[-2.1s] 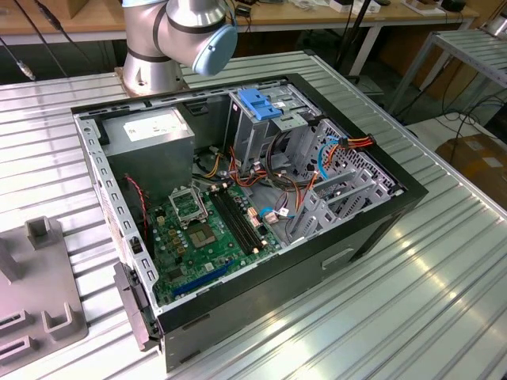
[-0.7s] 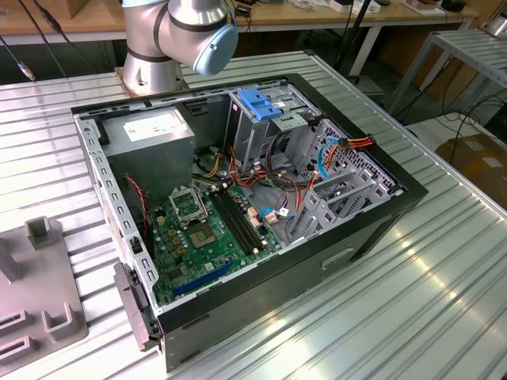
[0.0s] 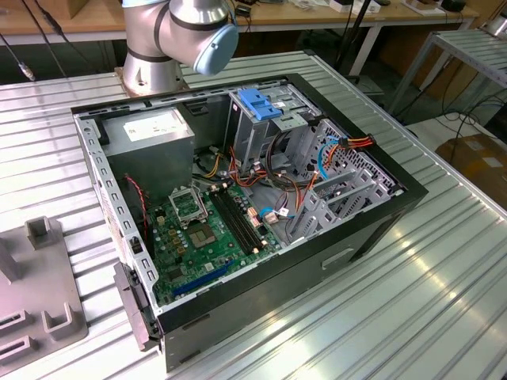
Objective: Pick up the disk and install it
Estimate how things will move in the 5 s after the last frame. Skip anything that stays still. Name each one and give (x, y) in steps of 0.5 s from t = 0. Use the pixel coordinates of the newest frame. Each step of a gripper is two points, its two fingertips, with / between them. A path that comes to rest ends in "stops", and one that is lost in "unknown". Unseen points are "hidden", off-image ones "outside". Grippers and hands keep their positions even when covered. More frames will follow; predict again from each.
hard disk in blue caddy: hidden hidden hidden hidden hidden hidden (0, 73) (0, 70) (0, 66) (2, 63) (7, 62)

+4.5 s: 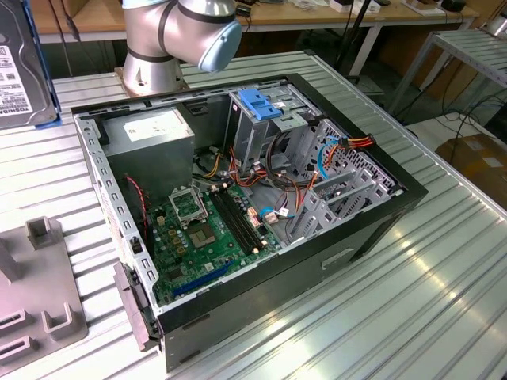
hard disk in blue caddy: (2, 63) (7, 62) (14, 61) (26, 60) (36, 59) (49, 58) (61, 57) (73, 56) (87, 55) (99, 54) (113, 53)
gripper: outside outside outside outside outside outside (6, 22)/(9, 36) (23, 21)/(27, 35) (39, 20)/(44, 34) (56, 19)/(61, 32) (76, 18)/(82, 31)

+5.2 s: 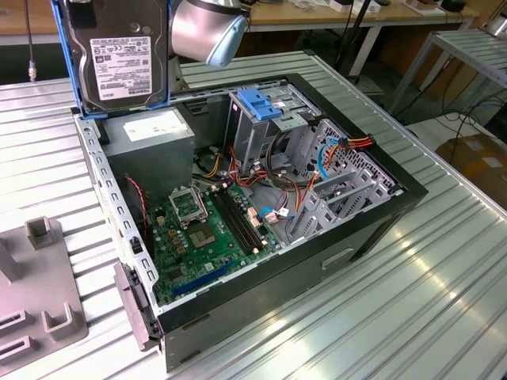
hard disk in blue caddy: (118, 52) (127, 52) (136, 51) (146, 50) (155, 49) (165, 48) (177, 47) (186, 47) (189, 47) stops
gripper: (83, 17)/(90, 30) (96, 17)/(103, 29) (102, 18)/(110, 31) (108, 21)/(115, 34) (124, 20)/(132, 33) (136, 21)/(144, 33) (152, 23)/(160, 35) (160, 23)/(169, 35) stops

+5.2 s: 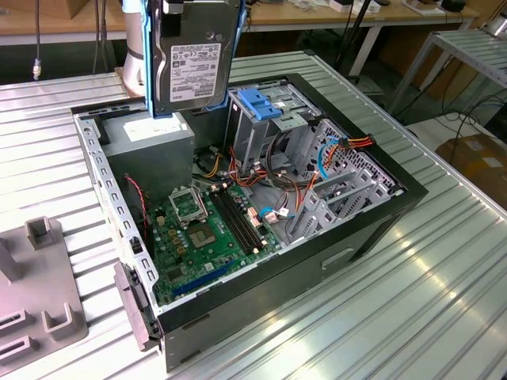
hard disk in blue caddy: (192, 49) (193, 51) (194, 52) (195, 53) (196, 55) (197, 56) (198, 56) (199, 58) (202, 59) (205, 61) (207, 62)
gripper: (164, 25)/(173, 37) (165, 26)/(174, 38) (166, 27)/(175, 40) (167, 28)/(176, 41) (167, 29)/(177, 41) (168, 30)/(178, 42) (169, 31)/(179, 43) (171, 32)/(180, 44) (173, 32)/(182, 45) (175, 34)/(185, 46) (177, 34)/(187, 47)

